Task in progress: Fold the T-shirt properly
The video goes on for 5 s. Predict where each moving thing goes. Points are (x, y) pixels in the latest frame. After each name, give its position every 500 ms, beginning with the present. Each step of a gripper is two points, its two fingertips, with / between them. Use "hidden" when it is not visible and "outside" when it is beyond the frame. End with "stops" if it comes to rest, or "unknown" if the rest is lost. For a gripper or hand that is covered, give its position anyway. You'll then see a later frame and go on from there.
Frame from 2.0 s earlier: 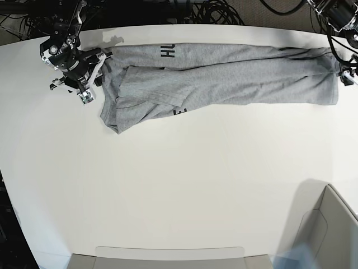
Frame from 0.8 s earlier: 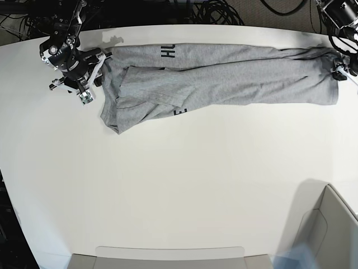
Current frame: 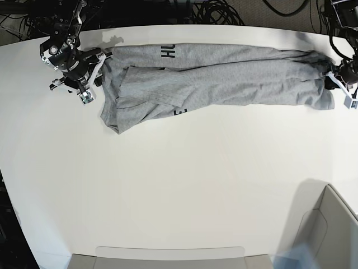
grey T-shirt with black lettering: (208, 79) (209, 80) (213, 81) (225, 75) (228, 74) stops
robot's left gripper: (316, 75)/(315, 75) (325, 76)/(325, 76) (337, 80)/(337, 80) (352, 87)/(351, 87) (353, 71)/(352, 70) outside (355, 70)/(354, 69) outside/(357, 67) outside (348, 64)/(345, 65) (349, 66)/(345, 67)

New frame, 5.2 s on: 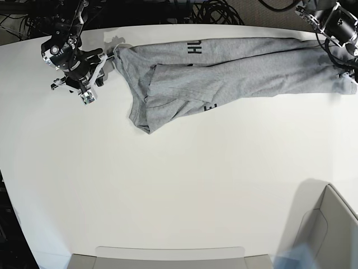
grey T-shirt with black lettering: (230, 73) (230, 73) (230, 73) (230, 74) (230, 74) (230, 74) (230, 75) (238, 80) stops
robot's left gripper: (350, 68)/(347, 69) outside/(353, 70) outside/(353, 72) outside/(352, 76) (357, 70)/(346, 75) (346, 66)/(345, 66) (347, 85)/(347, 85) outside (356, 78)/(356, 78) outside outside
robot's right gripper: (98, 85)/(89, 89) (98, 85)/(89, 89) (98, 85)/(89, 89) (99, 83)/(90, 87) (99, 83)/(90, 87) (104, 85)/(96, 89) (107, 89)/(98, 93) stops

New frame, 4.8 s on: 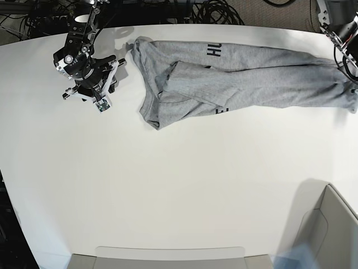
robot's left gripper: outside outside outside outside/(354, 93) outside/(351, 89) (356, 85)/(346, 90) outside outside outside outside/(356, 97) outside/(354, 104)

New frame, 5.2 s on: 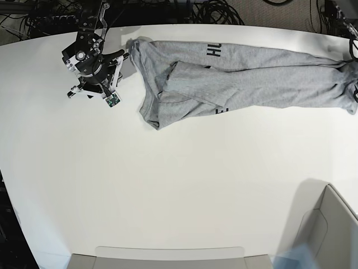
grey T-shirt with black lettering: (238, 80) (237, 80) (237, 80) (237, 80) (239, 81) (245, 83) (244, 83) (237, 81) (232, 81) stops
robot's left gripper: outside/(355, 99) outside/(354, 91) outside/(351, 85) (346, 77)/(342, 78) (354, 83)/(353, 83) outside (355, 100)/(353, 100) (314, 90)/(313, 89) (287, 80)/(285, 80) (276, 76)/(274, 76) (267, 76)/(261, 71)

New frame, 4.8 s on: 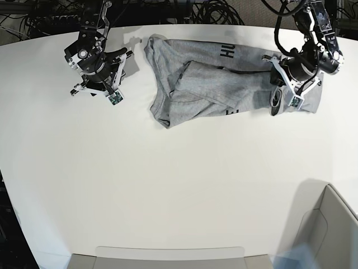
grey T-shirt with black lettering: (230, 81) (230, 80) (229, 80) (228, 81) (228, 81) (228, 81) (231, 80) (237, 80) (218, 88) (192, 98) (175, 106)
robot's left gripper: (275, 76)/(273, 75) (261, 87)/(254, 82) (308, 86)/(308, 86) (290, 79)/(290, 79) (290, 79)/(290, 78) (287, 77)/(287, 77) (284, 77)/(284, 77) (284, 77)/(284, 77) (284, 76)/(284, 76) (281, 85)/(281, 84) (322, 78)/(322, 77)
robot's right gripper: (114, 85)/(106, 90) (117, 85)/(108, 90) (117, 86)/(108, 90) (136, 92)/(127, 96) (151, 86)/(138, 89) (169, 83)/(159, 85) (182, 81)/(171, 84) (213, 75)/(204, 80) (177, 99)/(175, 99) (136, 117)/(134, 116) (133, 126)/(130, 126)

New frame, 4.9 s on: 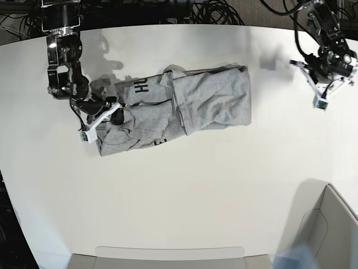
grey T-shirt with black lettering: (172, 106) (186, 106) (206, 105) (212, 103) (217, 101) (220, 98) (222, 95) (223, 96) (224, 96) (223, 99) (225, 103)
robot's left gripper: (312, 78)/(312, 78) (330, 66)/(330, 66) (331, 65)/(331, 65) (331, 64)/(331, 64) (331, 65)/(331, 64) (323, 60)/(323, 59) (323, 76)/(323, 75) (268, 82)/(268, 82) (248, 86)/(248, 86) (242, 96)/(242, 95) (253, 97)/(253, 97)
robot's right gripper: (122, 123)/(119, 123) (161, 126)/(157, 127) (204, 123)/(201, 125) (219, 110)/(216, 112) (231, 91)/(224, 99) (270, 77)/(263, 91) (199, 138)/(183, 145) (186, 121)/(180, 126) (186, 106)/(185, 106) (187, 114)/(187, 115) (186, 121)/(186, 121)

